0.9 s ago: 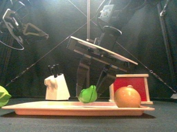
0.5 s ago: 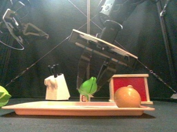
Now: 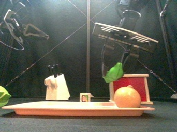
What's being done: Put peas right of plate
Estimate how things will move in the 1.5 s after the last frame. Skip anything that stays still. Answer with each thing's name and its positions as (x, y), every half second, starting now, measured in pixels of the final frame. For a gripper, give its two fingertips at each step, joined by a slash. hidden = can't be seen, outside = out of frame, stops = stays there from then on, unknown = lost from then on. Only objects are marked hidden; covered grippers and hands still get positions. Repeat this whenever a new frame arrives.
green toy pea pod: (114, 74) (149, 77) (167, 89) (170, 95)
right gripper: (104, 78)/(121, 77) (137, 81)/(153, 79) (154, 92)/(171, 89) (157, 96)/(175, 94)

